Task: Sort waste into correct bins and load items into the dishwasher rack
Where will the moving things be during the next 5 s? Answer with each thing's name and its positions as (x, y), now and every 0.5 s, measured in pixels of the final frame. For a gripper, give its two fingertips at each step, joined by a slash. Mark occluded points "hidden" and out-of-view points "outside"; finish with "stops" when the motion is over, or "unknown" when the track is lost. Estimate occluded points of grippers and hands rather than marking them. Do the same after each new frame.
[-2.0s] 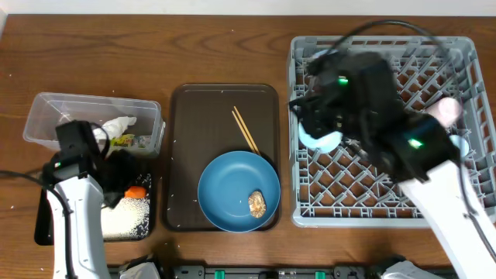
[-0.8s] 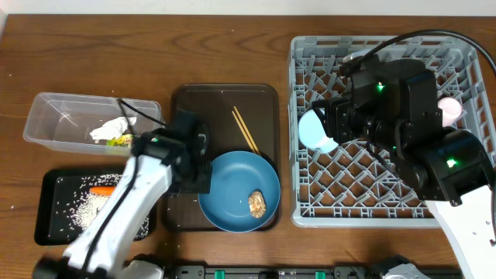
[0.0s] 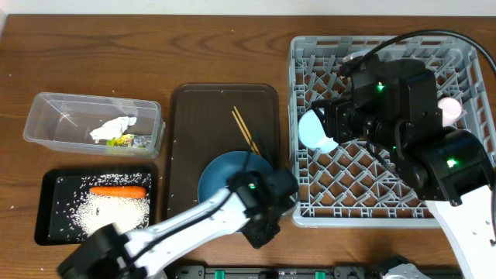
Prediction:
blue plate: (239, 191) (229, 189) (213, 184) (174, 182) (126, 182) (98, 174) (86, 164) (80, 178) (83, 182) (71, 198) (72, 197)
brown food scrap: hidden hidden hidden hidden hidden (105, 198) (92, 181) (83, 194) hidden hidden hidden
robot's left gripper: (261, 231)/(270, 243) (260, 230)/(263, 233) (242, 210)/(243, 211) (232, 168)/(233, 169) (153, 157)/(154, 157) (111, 144)/(111, 144) (85, 147)/(86, 147) (70, 161)/(71, 161) (67, 166)/(67, 165) (49, 185)/(49, 185) (49, 189)/(48, 188)

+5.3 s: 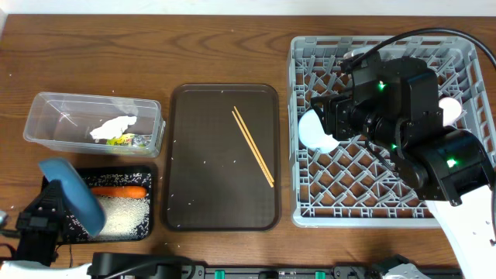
blue plate: (72, 197) (83, 188) (82, 191) (78, 189) (90, 187) (93, 197) (94, 202) stops
brown food scrap: hidden hidden hidden (73, 208) hidden (95, 223) (94, 222) hidden hidden hidden hidden
robot's left gripper: (52, 184)/(52, 184) (61, 174)/(61, 174) (64, 177)/(64, 177) (66, 175)/(66, 175) (65, 173)/(66, 173) (78, 167)/(78, 166) (106, 169)/(109, 166) (125, 177)/(135, 171) (112, 195)/(127, 185) (117, 189)/(131, 180) (120, 182)/(135, 174)
robot's right gripper: (315, 100)/(341, 93) (316, 103)/(341, 96) (316, 103)/(341, 95) (316, 103)/(341, 96) (315, 101)/(341, 94) (315, 99)/(341, 92) (300, 104)/(325, 97) (273, 108)/(298, 100) (274, 109)/(298, 100) (273, 109)/(299, 99) (271, 103)/(297, 93)

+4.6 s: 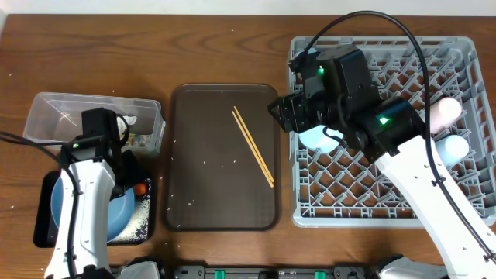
blue plate: (93, 203) (93, 203) (93, 204) (85, 199) (66, 183) (55, 167) (84, 160) (96, 162) (86, 164) (151, 135) (236, 98)
robot's left gripper: (117, 187)/(132, 178) (122, 182)/(136, 175) (131, 182)/(132, 181) (125, 172)/(126, 172) (107, 154)/(108, 154) (91, 149)/(93, 149) (123, 158)/(124, 158) (121, 158)/(122, 158) (97, 162)/(98, 161) (156, 144)/(156, 144) (239, 121)/(240, 122)
robot's right gripper: (272, 107)/(298, 97) (270, 102)/(296, 92) (270, 100)/(297, 91) (271, 100)/(298, 90) (271, 100)/(298, 90) (273, 104)/(299, 95) (274, 106)/(300, 97) (276, 112)/(302, 103) (276, 114)/(303, 105) (286, 106)/(313, 98) (354, 87)/(384, 91)

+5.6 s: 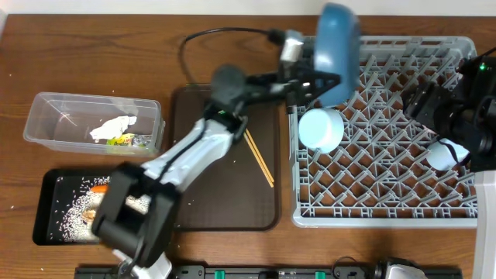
blue plate: (337, 54) (357, 68) (365, 81) (356, 93) (346, 104) (338, 109) (330, 114) (324, 119) stops
grey dishwasher rack: (391, 132) (391, 132) (391, 132) (391, 132) (391, 132) (387, 132) (383, 133) stops
robot's left gripper: (344, 75)/(344, 76) (364, 75)/(364, 75) (379, 92)/(379, 92) (369, 97)/(377, 100) (346, 93)/(361, 96) (328, 89)/(349, 95) (299, 84)/(327, 91) (248, 117)/(282, 120) (179, 147)/(217, 141) (124, 159)/(167, 141) (122, 165)/(165, 146)
robot's right gripper: (408, 96)/(436, 112) (418, 105)/(447, 123) (422, 111)/(452, 129) (421, 114)/(452, 132) (421, 115)/(452, 133) (421, 115)/(452, 133) (421, 114)/(452, 133) (412, 115)/(444, 130) (313, 115)/(332, 108) (249, 134)/(256, 131) (247, 149)/(248, 149)

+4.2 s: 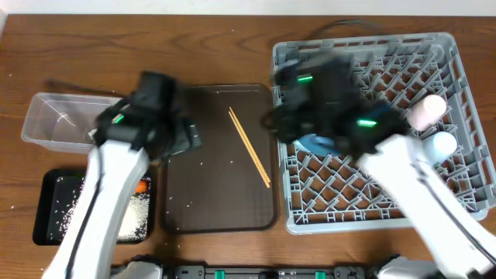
wooden chopstick: (250, 145) (250, 145) (254, 143) (258, 141) (260, 141) stops
robot's left gripper: (153, 148)/(193, 136) (121, 163)/(165, 145) stops
robot's right gripper: (265, 119)/(281, 111) (247, 141)/(250, 140) (246, 151)/(249, 150) (246, 149)/(252, 147) (244, 148)/(251, 145) (251, 144)/(259, 141) (246, 145)/(253, 143) (250, 140)/(250, 140) (245, 118)/(245, 118) (237, 151)/(250, 142) (241, 163)/(241, 163)

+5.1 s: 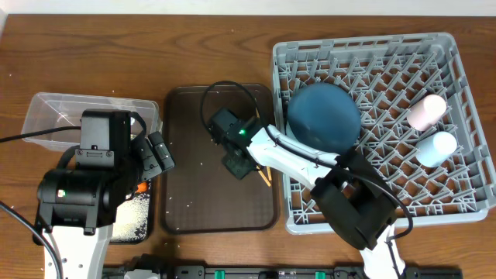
wooden chopstick: (243, 156) (243, 156) (261, 137) (261, 137) (259, 138) (254, 139) (246, 134) (357, 91) (382, 128) (374, 137) hidden
robot's right gripper: (243, 163)/(243, 163) (237, 156)/(244, 149) (242, 161)/(245, 158) (254, 135)/(263, 132) (256, 138)/(265, 137) (254, 141)/(256, 141) (247, 133)/(247, 133) (361, 96)/(361, 96) (384, 126)/(384, 126) (325, 105)/(342, 101) (250, 134)/(261, 131)

